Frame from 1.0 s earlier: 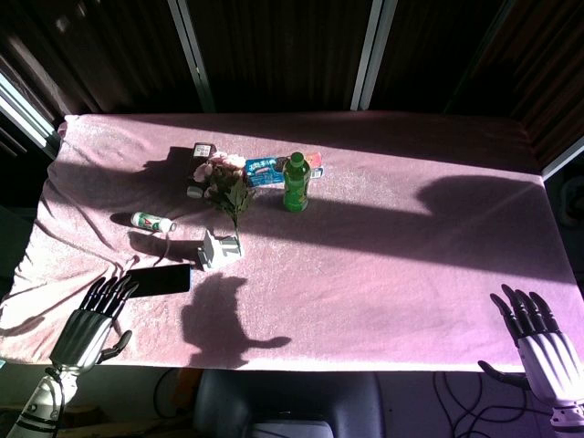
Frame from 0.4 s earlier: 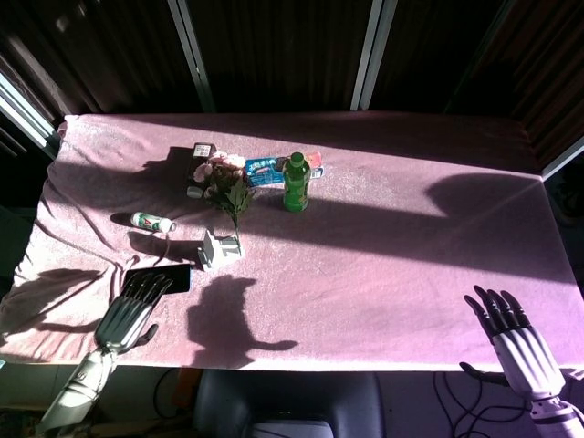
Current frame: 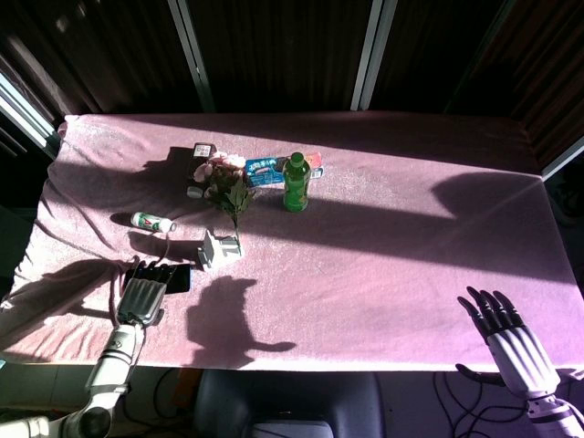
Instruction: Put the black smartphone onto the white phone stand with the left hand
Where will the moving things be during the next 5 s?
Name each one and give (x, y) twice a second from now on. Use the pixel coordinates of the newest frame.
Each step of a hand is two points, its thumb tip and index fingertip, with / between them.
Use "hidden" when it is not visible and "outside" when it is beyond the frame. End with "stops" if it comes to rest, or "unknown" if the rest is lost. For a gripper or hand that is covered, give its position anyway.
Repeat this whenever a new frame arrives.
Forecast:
black smartphone: (158, 280) (158, 280) (156, 281) (154, 279) (154, 278) (152, 275) (160, 260) (186, 240) (199, 230) (204, 235) (207, 240)
left hand: (162, 310)/(177, 266) (162, 300)/(180, 258) (163, 298)/(177, 255) (166, 295)/(175, 258) (166, 294)/(172, 258) (163, 290)/(165, 256) (164, 273)/(162, 240) (189, 254)/(181, 220) (203, 243)/(193, 210) (208, 247)/(199, 216) (212, 252)/(204, 223)

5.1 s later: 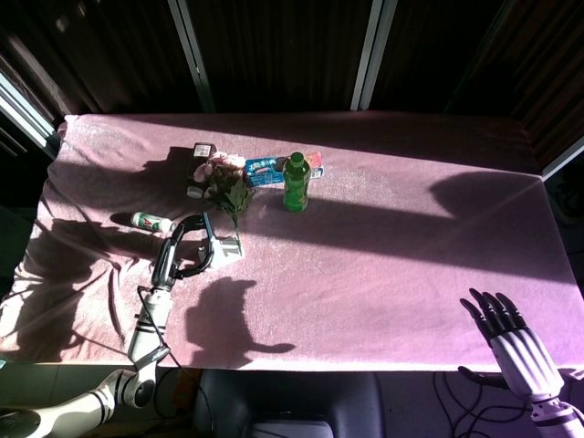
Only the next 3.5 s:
left hand: (213, 253)/(205, 224) (213, 255)/(207, 226) (214, 255)/(210, 227) (214, 255)/(212, 227) (214, 255)/(211, 226) (215, 255)/(212, 226) (213, 255)/(194, 209) (190, 265)/(172, 211)

